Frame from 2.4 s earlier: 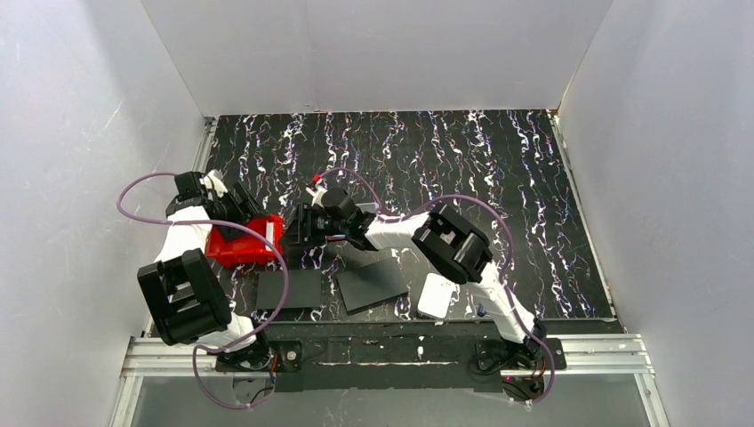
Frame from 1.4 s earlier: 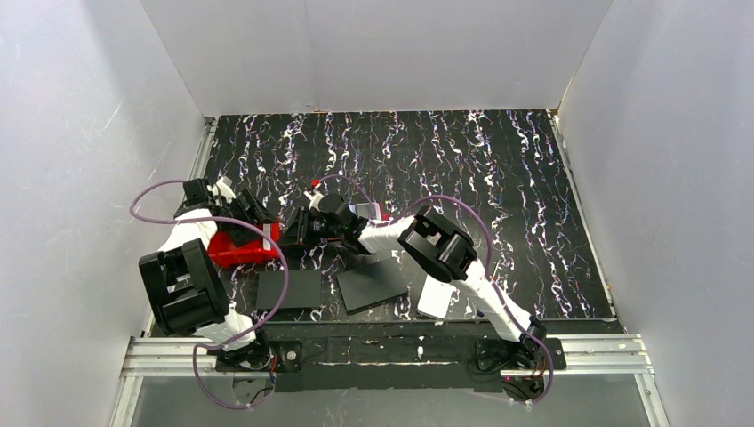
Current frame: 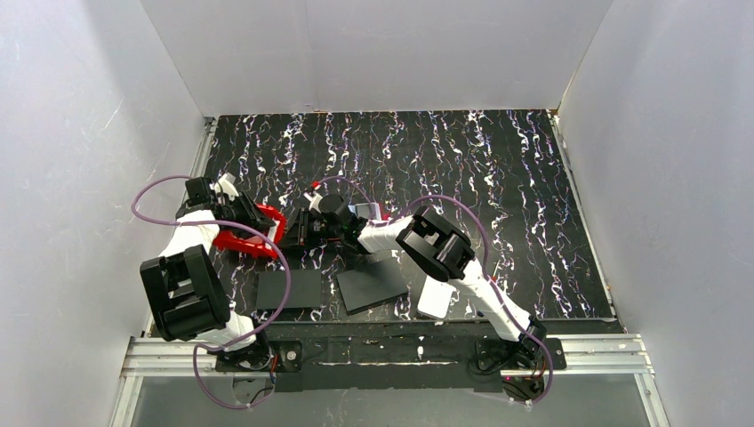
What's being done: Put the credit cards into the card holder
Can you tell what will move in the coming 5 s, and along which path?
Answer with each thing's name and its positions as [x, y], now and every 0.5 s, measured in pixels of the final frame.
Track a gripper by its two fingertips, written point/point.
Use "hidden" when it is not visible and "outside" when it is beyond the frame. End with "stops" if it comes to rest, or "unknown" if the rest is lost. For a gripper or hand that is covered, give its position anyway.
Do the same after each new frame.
black credit card: hidden hidden hidden hidden hidden hidden [260, 231] [256, 222] [323, 190] [349, 178] [351, 172]
left gripper: [263, 231]/[272, 223] [258, 236]/[272, 223] [253, 241]/[271, 224] [255, 240]/[269, 227] [257, 237]/[265, 228] [258, 235]/[263, 230] [256, 234]/[260, 230] [249, 222]/[253, 218] [309, 197]/[311, 192] [316, 202]/[334, 181] [318, 199]/[342, 178]
right gripper: [279, 244]/[283, 237] [277, 242]/[280, 235] [274, 239]/[277, 233] [274, 237]/[278, 232] [275, 238]/[279, 232] [279, 237]/[282, 232] [282, 227]/[285, 221] [298, 221]/[302, 213] [360, 193]/[369, 184] [360, 187]/[362, 183] [360, 185]/[363, 180]

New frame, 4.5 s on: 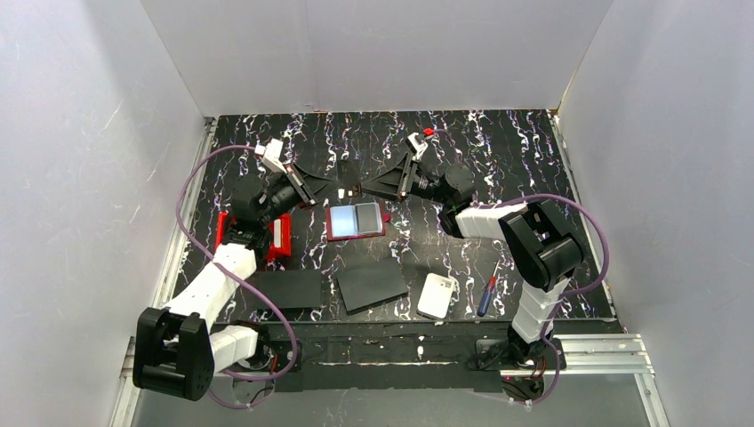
black credit card: [349, 178] [351, 173] [362, 187] [373, 212] [370, 223] [364, 224] [362, 221] stops
left gripper: [316, 202]/[333, 182] [318, 200]/[341, 178] [327, 206]/[343, 188] [340, 224]/[350, 215] [339, 233]/[349, 228] [337, 234]/[346, 229] [337, 234]/[345, 229] [336, 234]/[344, 229] [335, 234]/[343, 229] [330, 234]/[337, 229] [327, 234]/[333, 229]
right gripper: [360, 188]/[362, 183] [360, 185]/[363, 181] [371, 196]/[373, 191] [381, 217]/[381, 212] [378, 228]/[377, 222] [372, 229]/[371, 224] [368, 228]/[367, 223] [366, 225]/[365, 221] [363, 224]/[361, 219] stops

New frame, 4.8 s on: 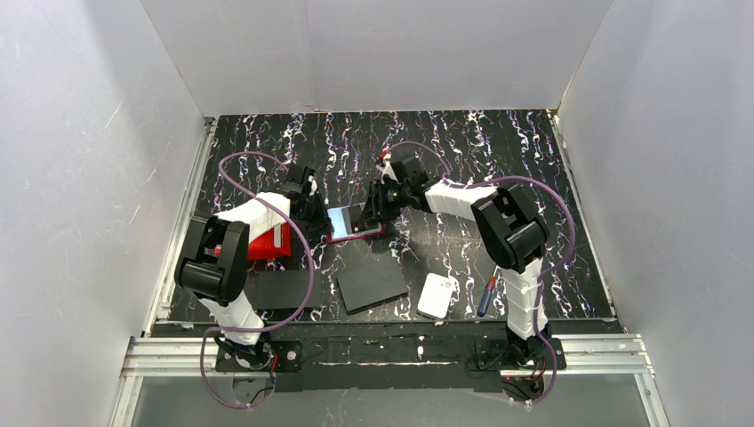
black credit card: [360, 217] [360, 218] [356, 218] [351, 218] [344, 219] stops
right gripper: [366, 223]/[359, 218] [362, 223]/[355, 219] [358, 224]/[350, 220] [356, 224]/[347, 220] [355, 224]/[345, 219] [352, 223]/[342, 219] [354, 223]/[346, 219] stops

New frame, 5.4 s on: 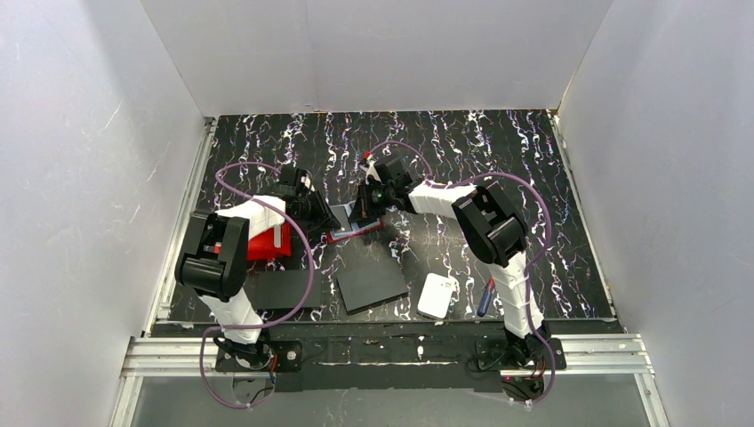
black credit card: [339, 218] [342, 219] [349, 225] [350, 225] [350, 225] [350, 223] [350, 221] [350, 220] stops
left gripper: [333, 229]/[342, 224] [338, 223]/[345, 218] [340, 222]/[350, 216] [340, 226]/[349, 220] [341, 227]/[350, 222] [341, 230]/[350, 225] [342, 234]/[352, 229] [344, 233]/[352, 228] [346, 228]/[352, 224] [348, 225]/[354, 221] [350, 222]/[357, 218]

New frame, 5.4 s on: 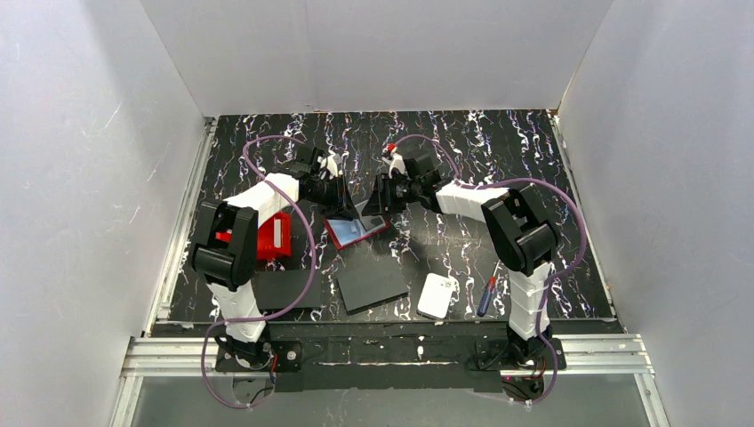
left gripper: [351, 219]/[358, 216] [352, 220]/[360, 216] [352, 221]/[360, 217] [352, 221]/[361, 217] [341, 222]/[357, 217] [310, 224]/[330, 218] [275, 227]/[298, 219] [266, 234]/[289, 224] [276, 236]/[294, 227] [281, 233]/[292, 227] [282, 232]/[290, 228]
right gripper: [370, 216]/[362, 212] [369, 221]/[360, 216] [369, 225]/[360, 222] [370, 225]/[361, 222] [375, 226]/[367, 223] [364, 227]/[355, 224] [349, 227]/[339, 225] [343, 228]/[332, 225] stops

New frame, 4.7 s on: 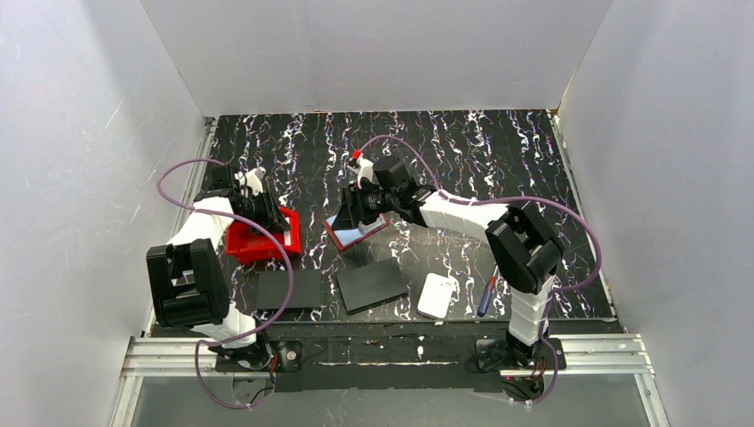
left gripper: [282, 232]/[290, 228] [282, 232]/[290, 228] [277, 234]/[293, 226] [274, 232]/[294, 222] [269, 229]/[292, 217] [270, 230]/[294, 218] [270, 229]/[294, 218] [271, 229]/[293, 217] [270, 229]/[292, 216] [267, 228]/[290, 214] [259, 221]/[286, 208]
right gripper: [343, 228]/[332, 225] [343, 230]/[332, 227] [335, 237]/[326, 233] [318, 250]/[312, 241] [303, 248]/[300, 240] [298, 247]/[297, 239] [295, 246]/[294, 239] [292, 245]/[292, 238] stops

